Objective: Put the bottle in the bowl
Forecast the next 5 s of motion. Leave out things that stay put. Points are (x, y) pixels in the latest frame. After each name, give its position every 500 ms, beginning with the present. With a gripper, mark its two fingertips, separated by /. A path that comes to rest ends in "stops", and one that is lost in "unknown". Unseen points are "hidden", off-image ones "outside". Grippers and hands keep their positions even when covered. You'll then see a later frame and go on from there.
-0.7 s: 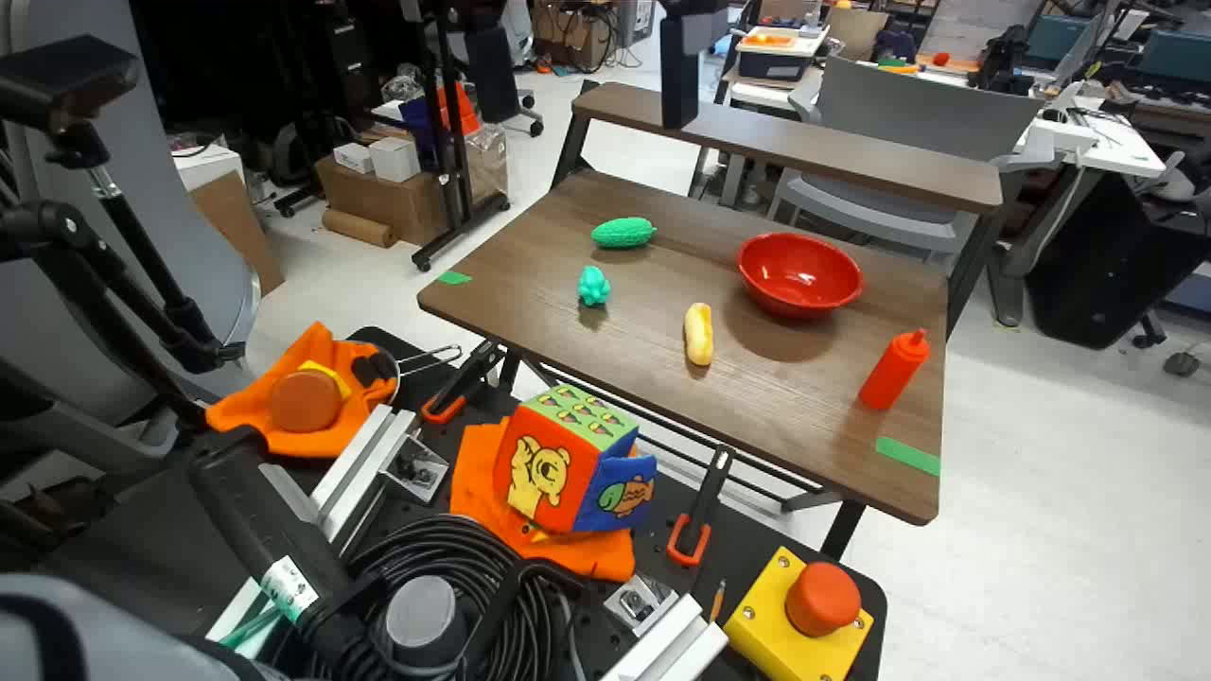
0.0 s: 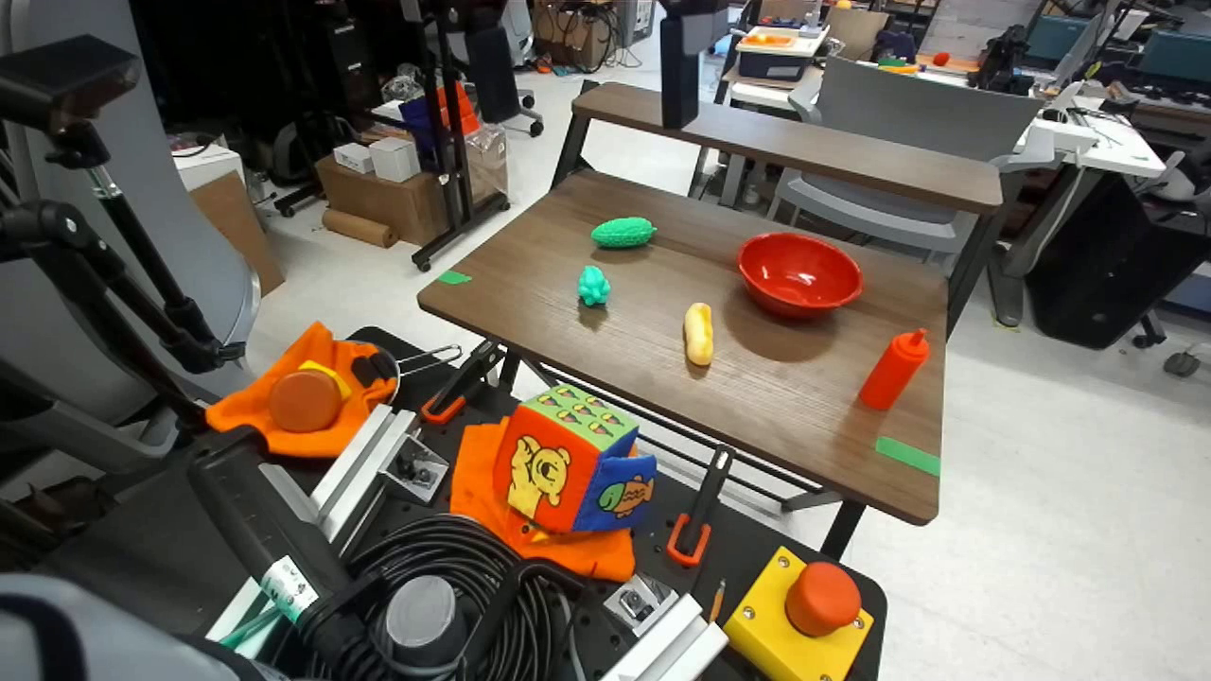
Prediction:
red squeeze bottle: (893, 371) (893, 371) (893, 371) (893, 371) (893, 371) (893, 371) (893, 371) (893, 371) (893, 371) (893, 371) (904, 324)
gripper: (681, 119)/(515, 117) (681, 119)/(515, 117) (692, 92)/(526, 93) (791, 22)/(633, 20) (1018, 93)/(846, 81) (1069, 193)/(918, 175) (1010, 266)/(890, 247) (975, 323)/(870, 302) (962, 359)/(864, 337) (947, 379)/(866, 360) (938, 369)/(899, 363)

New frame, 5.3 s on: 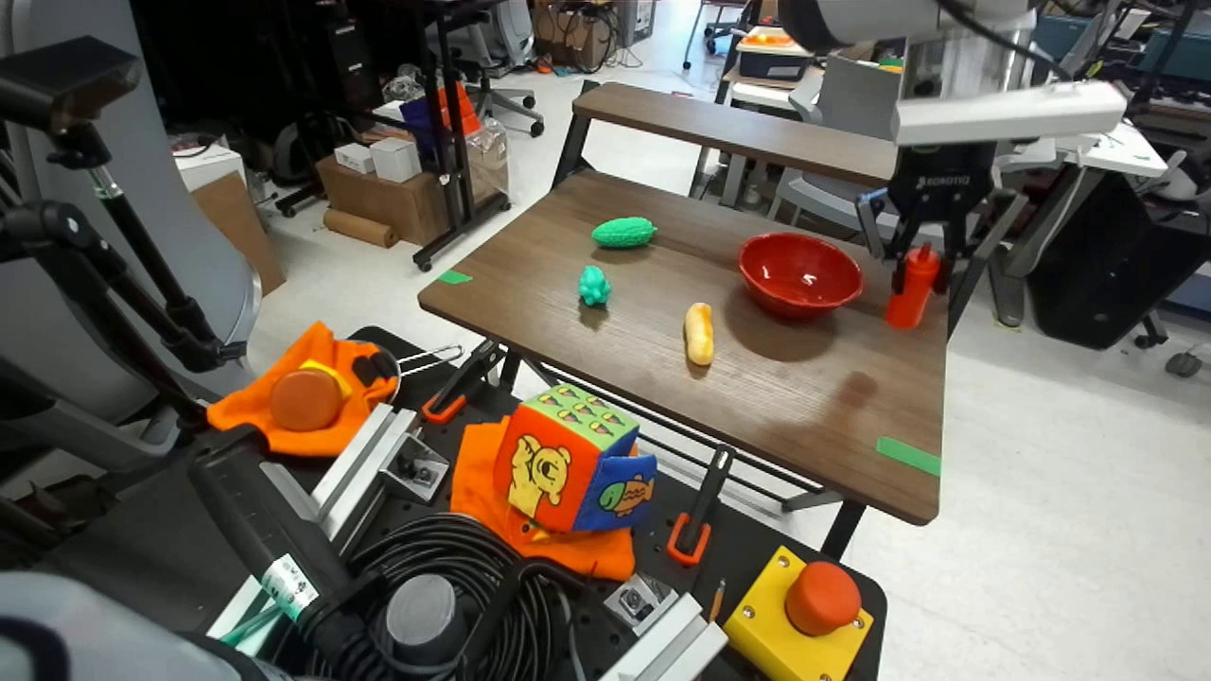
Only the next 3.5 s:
red squeeze bottle: (912, 288) (873, 125) (819, 180) (804, 224) (800, 244) (794, 258) stops
gripper: (937, 297)/(899, 297) (895, 120)/(856, 125) (841, 183)/(807, 185) (821, 230)/(790, 230) (819, 249)/(789, 249) (812, 263)/(783, 262) (811, 270)/(779, 268) (850, 222)/(782, 220)

